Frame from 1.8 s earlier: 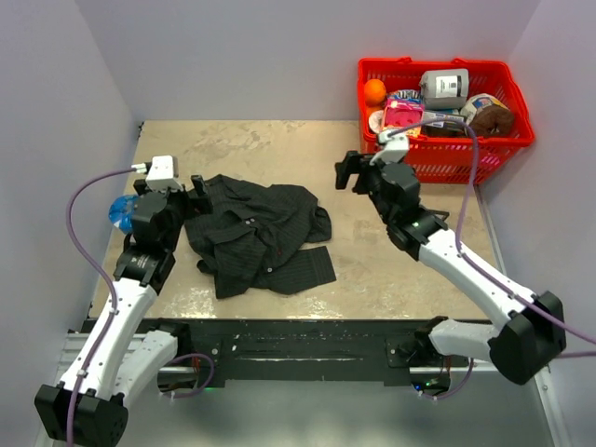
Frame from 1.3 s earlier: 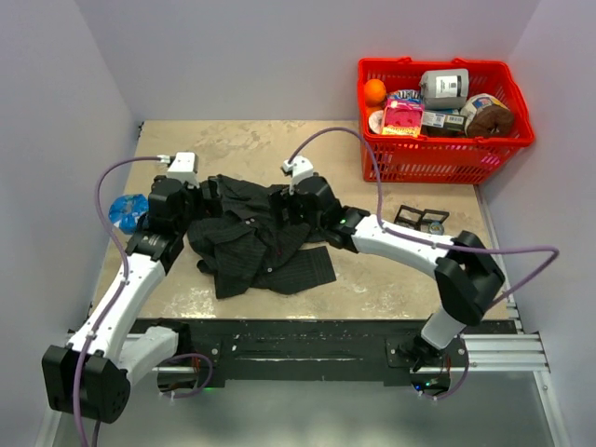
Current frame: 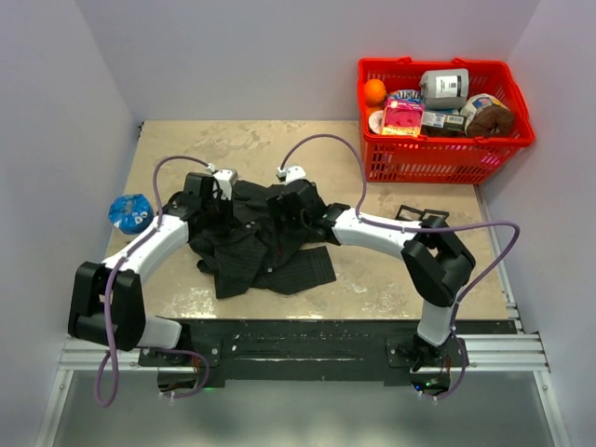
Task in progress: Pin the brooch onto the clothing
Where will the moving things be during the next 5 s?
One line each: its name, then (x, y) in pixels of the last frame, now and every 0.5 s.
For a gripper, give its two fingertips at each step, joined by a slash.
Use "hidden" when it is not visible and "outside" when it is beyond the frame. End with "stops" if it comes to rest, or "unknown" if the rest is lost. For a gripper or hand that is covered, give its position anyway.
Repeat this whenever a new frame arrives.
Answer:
dark pinstriped shirt: (258, 235) (258, 235) (258, 235) (258, 235) (256, 212) (253, 190) (251, 175) (257, 198) (260, 210) stops
robot's left gripper: (234, 225)/(235, 226) (221, 204)/(231, 206) (228, 216)/(249, 218) (242, 213)/(242, 213) (198, 170)/(199, 170) (145, 119)/(145, 119) (134, 61)/(134, 61) (210, 56)/(232, 62) (249, 133)/(276, 147) (217, 187)/(249, 194) (194, 218)/(219, 217)
robot's right gripper: (277, 220)/(303, 210) (290, 192)/(317, 187) (287, 193)/(311, 188) (295, 192)/(298, 192) (306, 151)/(306, 151) (316, 125)/(316, 125) (341, 97)/(341, 97) (300, 108)/(329, 107) (294, 172)/(323, 167) (279, 244)/(302, 237) (278, 259)/(297, 255)

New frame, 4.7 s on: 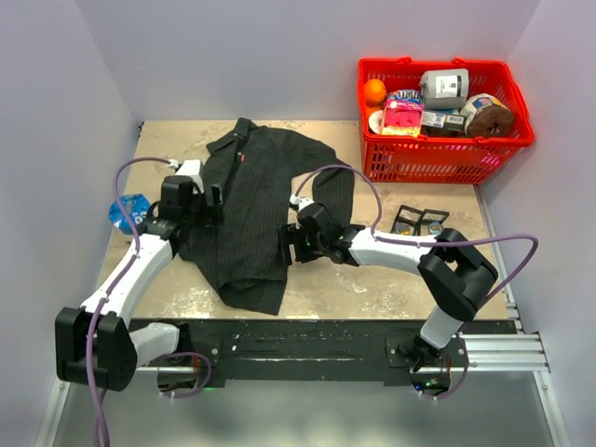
dark pinstriped shirt: (260, 210) (260, 210) (260, 210) (259, 210) (257, 210) (257, 210) (258, 210) (258, 210) (258, 210) (259, 209) (256, 197)
robot's left gripper: (189, 212)/(221, 211) (198, 223)/(219, 222) (206, 233)/(216, 233) (211, 233)/(211, 233) (207, 223)/(207, 223) (211, 226)/(211, 226) (212, 227)/(212, 227) (205, 223)/(211, 222) (208, 227)/(209, 227) (197, 219)/(197, 219) (162, 146)/(162, 146)
robot's right gripper: (278, 259)/(299, 254) (278, 260)/(295, 257) (276, 262)/(290, 260) (280, 265)/(283, 264) (282, 263)/(282, 263) (264, 273)/(280, 270) (266, 272)/(271, 272) (275, 269)/(275, 269) (278, 268)/(278, 268) (297, 264)/(297, 264) (335, 245)/(335, 245)

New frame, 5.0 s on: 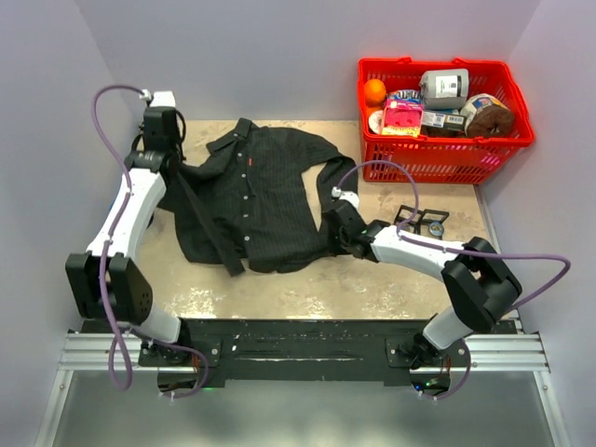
dark pinstriped shirt: (256, 197) (258, 197) (261, 198) (261, 199) (261, 199) (261, 207) (262, 214) stops
robot's left gripper: (164, 152)/(164, 152) (149, 131)/(176, 131) (161, 166)/(197, 164) (164, 188)/(198, 186) (161, 187)/(196, 185) (160, 187)/(194, 184) (161, 188)/(195, 185) (157, 189)/(191, 186) stops
robot's right gripper: (332, 246)/(332, 246) (330, 243)/(343, 241) (251, 265)/(269, 247) (224, 282)/(236, 261) (229, 265)/(229, 265) (215, 261)/(220, 251) (221, 287)/(233, 263) (191, 312)/(198, 288) (203, 294)/(210, 275) (215, 289)/(222, 271) (218, 280)/(219, 278)

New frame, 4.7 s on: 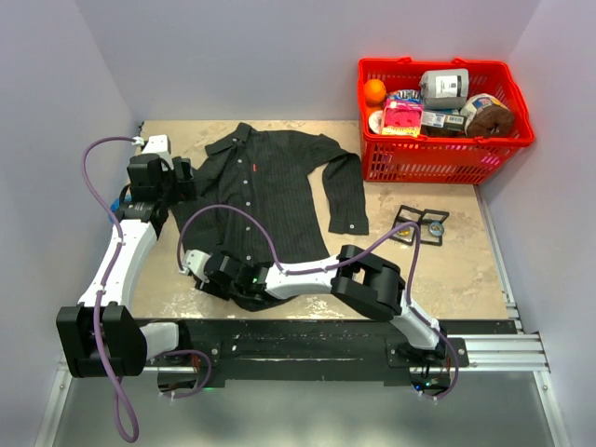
dark pinstriped shirt: (262, 214) (262, 214) (261, 217) (260, 218) (260, 218) (260, 220) (262, 225) stops
robot's left gripper: (155, 190)/(189, 186) (156, 190)/(190, 186) (156, 190)/(190, 186) (162, 190)/(195, 187) (188, 191)/(220, 192) (192, 191)/(224, 193) (194, 191)/(226, 194) (214, 186)/(245, 193) (249, 164)/(278, 172) (257, 194)/(283, 204) (238, 210)/(265, 216)
robot's right gripper: (215, 285)/(221, 272) (207, 287)/(207, 286) (197, 313)/(199, 302) (217, 279)/(230, 255) (282, 248)/(301, 234) (299, 264)/(321, 254) (308, 273)/(331, 266) (309, 214)/(339, 208) (342, 205)/(369, 204) (352, 212)/(374, 212) (355, 217)/(371, 217)

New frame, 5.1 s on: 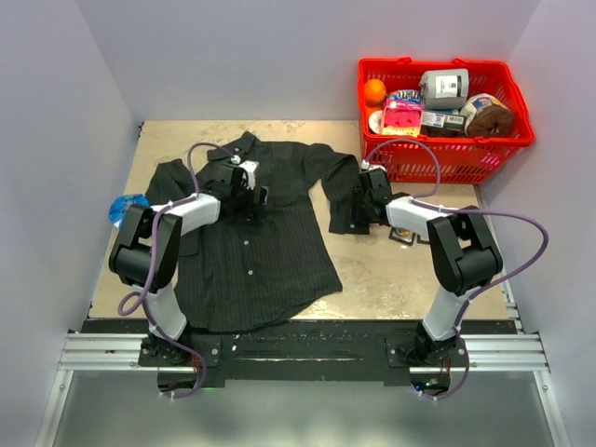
dark pinstriped shirt: (257, 229) (255, 230) (252, 232) stops
robot's left gripper: (237, 211)/(264, 217) (227, 210)/(256, 217) (220, 189)/(251, 196) (213, 188)/(244, 193) (224, 190)/(253, 196) (243, 198)/(270, 206) (238, 194)/(266, 202) (237, 194)/(265, 202) (232, 189)/(261, 197) (228, 181)/(258, 190) (230, 182)/(260, 191)
robot's right gripper: (355, 217)/(370, 217) (361, 216)/(361, 216) (352, 185)/(352, 185) (282, 237)/(282, 237) (279, 264)/(300, 251) (301, 257)/(301, 257) (345, 216)/(345, 216) (319, 245)/(348, 236) (327, 242)/(337, 240) (361, 200)/(361, 200) (332, 247)/(348, 243)

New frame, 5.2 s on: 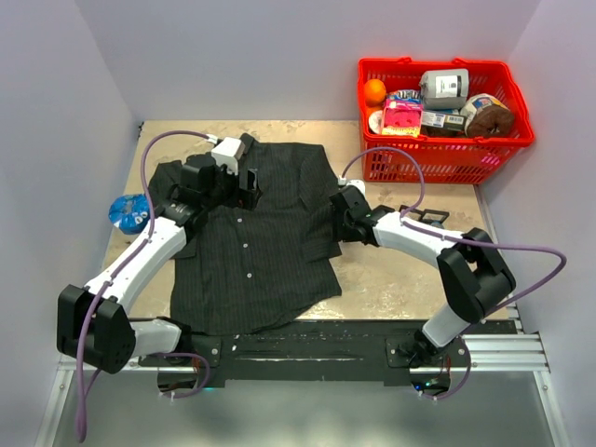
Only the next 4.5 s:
dark pinstriped shirt: (249, 234) (249, 234) (249, 234) (251, 233) (255, 232) (257, 231) (258, 231) stops
black display case with gold brooch: (405, 225) (405, 225) (405, 225) (405, 225) (405, 225) (407, 228) (410, 232) (412, 235) stops
robot's right gripper: (337, 235)/(352, 234) (333, 248)/(350, 246) (331, 250)/(340, 249) (349, 243)/(349, 243) (384, 219)/(384, 219) (398, 214)/(398, 214) (414, 215)/(414, 215) (420, 215)/(420, 215) (429, 210)/(429, 210) (440, 210)/(440, 210)

